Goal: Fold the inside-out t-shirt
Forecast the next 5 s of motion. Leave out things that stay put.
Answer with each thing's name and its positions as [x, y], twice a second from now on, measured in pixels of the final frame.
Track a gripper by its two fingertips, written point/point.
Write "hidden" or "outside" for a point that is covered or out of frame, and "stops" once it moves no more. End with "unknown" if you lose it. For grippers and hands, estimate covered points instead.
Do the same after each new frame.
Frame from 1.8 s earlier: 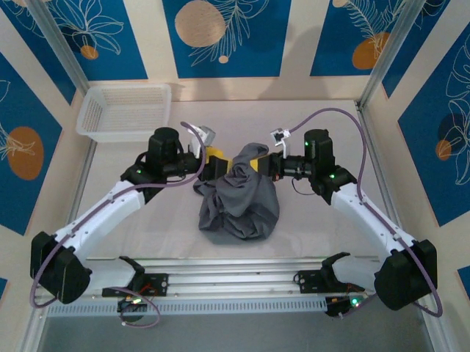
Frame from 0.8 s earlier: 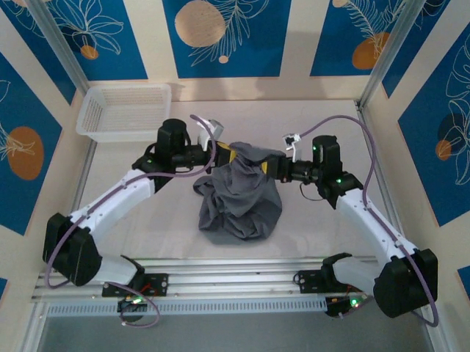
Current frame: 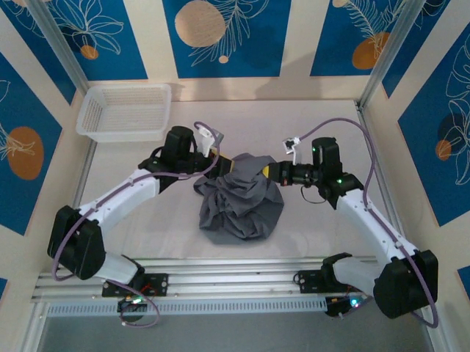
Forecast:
robot's left gripper: [225, 158]/[233, 163] [240, 167]/[250, 175] [240, 167]/[249, 172] [240, 161]/[248, 165] [229, 145]/[229, 145] [225, 143]/[225, 143] [225, 145]/[225, 145] [205, 138]/[205, 138] [204, 132]/[204, 132] stops
robot's right gripper: [264, 170]/[265, 170] [257, 167]/[258, 167] [256, 168]/[256, 168] [256, 169]/[256, 169] [270, 172]/[274, 172] [247, 173]/[259, 170] [231, 160]/[232, 160] [237, 176]/[239, 176] [220, 172]/[223, 174] [226, 169]/[232, 171] [218, 171]/[222, 170]

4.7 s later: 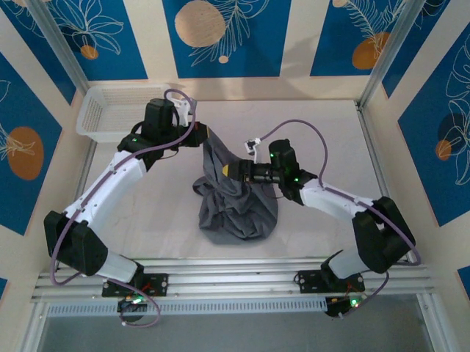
gray t-shirt: [234, 196] [234, 196] [234, 196] [234, 195] [233, 195] [233, 195] [243, 196] [255, 197] [268, 198] [271, 201] [272, 202]
robot's left gripper: [207, 130]/[207, 130] [207, 131]/[207, 131] [207, 131]/[207, 131] [207, 130]/[207, 130] [206, 130]/[206, 130] [206, 130]/[206, 130] [198, 129]/[198, 129] [229, 130]/[229, 130] [273, 123]/[284, 129] [211, 161]/[226, 164] [219, 205]/[231, 208]
robot's right gripper: [224, 170]/[229, 171] [215, 175]/[218, 174] [212, 183]/[214, 182] [213, 181]/[214, 181] [216, 177]/[220, 175] [205, 182]/[208, 180] [226, 175]/[226, 175] [292, 157]/[293, 157] [359, 153]/[360, 154] [261, 158]/[273, 160] [243, 203]/[260, 204]

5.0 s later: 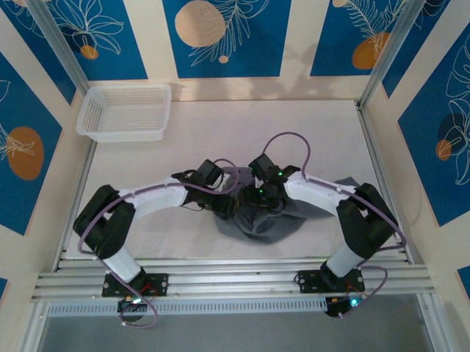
gray t-shirt: [272, 202] [267, 198] [267, 199] [264, 197] [249, 197] [248, 199] [248, 199] [248, 196] [246, 199] stops
robot's left gripper: [219, 205]/[232, 208] [227, 175]/[227, 175] [230, 174]/[230, 174] [229, 175]/[229, 175] [204, 170]/[205, 170] [189, 167]/[201, 166] [228, 184]/[241, 187] [231, 170]/[231, 169] [226, 166]/[226, 166] [214, 166]/[214, 166] [192, 169]/[199, 168]
robot's right gripper: [243, 203]/[260, 204] [269, 187]/[271, 187] [249, 191]/[264, 193] [233, 185]/[254, 186] [245, 181]/[246, 181] [248, 173]/[248, 173] [244, 173]/[244, 173] [258, 177]/[258, 177] [241, 185]/[256, 172] [235, 173]/[235, 172] [246, 164]/[247, 163]

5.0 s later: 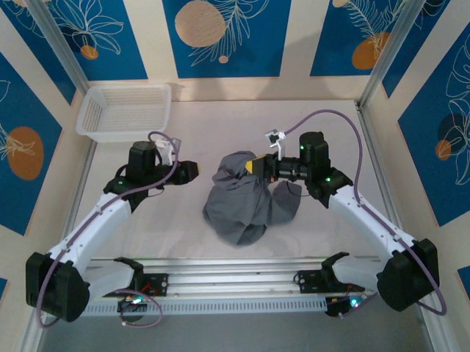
robot's left gripper: [192, 169]/[200, 168] [215, 177]/[226, 178] [209, 163]/[209, 163] [220, 166]/[220, 166] [211, 161]/[211, 161] [192, 160]/[200, 160] [214, 174]/[224, 172] [215, 158]/[215, 158] [227, 160]/[227, 160] [229, 164]/[229, 164] [229, 165]/[229, 165]
robot's right gripper: [246, 164]/[247, 163] [243, 165]/[244, 165] [260, 172]/[262, 172] [233, 190]/[249, 169] [229, 177]/[229, 176] [238, 163]/[238, 163] [233, 168]/[234, 168] [258, 173]/[259, 173] [239, 177]/[249, 166] [224, 167]/[235, 152] [238, 160]/[244, 155]

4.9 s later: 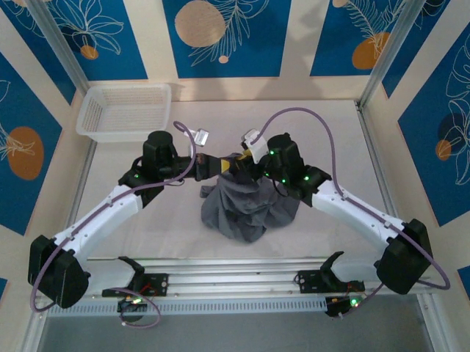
robot's left gripper: [229, 165]/[229, 165] [230, 166]/[230, 166] [230, 167]/[230, 167] [222, 172]/[227, 173] [222, 150]/[231, 161] [230, 166]/[232, 170] [225, 150]/[225, 150] [234, 153]/[234, 153] [235, 155]/[235, 155] [230, 151]/[230, 151] [221, 155]/[222, 155]
robot's right gripper: [237, 158]/[243, 153] [233, 154]/[244, 148] [265, 161]/[274, 158] [252, 158]/[253, 157] [244, 164]/[244, 164] [240, 168]/[241, 168] [247, 164]/[251, 163] [247, 169]/[250, 168] [232, 169]/[239, 166] [236, 185]/[236, 185] [251, 156]/[251, 156]

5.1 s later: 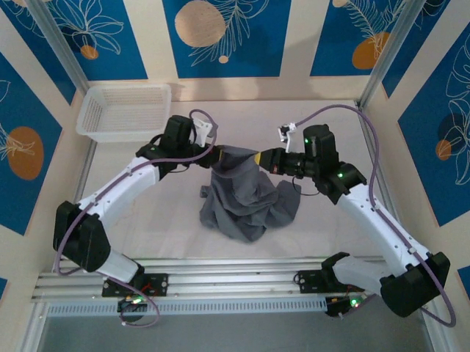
gray t-shirt: [245, 196] [246, 197] [246, 202] stops
robot's left gripper: [219, 153]/[219, 153] [202, 144]/[202, 144] [167, 161]/[175, 158] [186, 204]/[195, 202] [201, 205]/[209, 199] [195, 188]/[195, 188] [189, 181]/[191, 180] [217, 182]/[224, 182] [224, 182]/[229, 182] [216, 180]/[216, 180] [190, 170]/[190, 170]
robot's right gripper: [256, 158]/[256, 158] [233, 181]/[233, 181] [211, 169]/[218, 166] [217, 196]/[225, 188] [223, 193]/[223, 192] [241, 183]/[241, 183] [243, 188]/[248, 186] [244, 183]/[249, 181] [244, 182]/[249, 179] [234, 188]/[251, 181] [247, 191]/[262, 185]

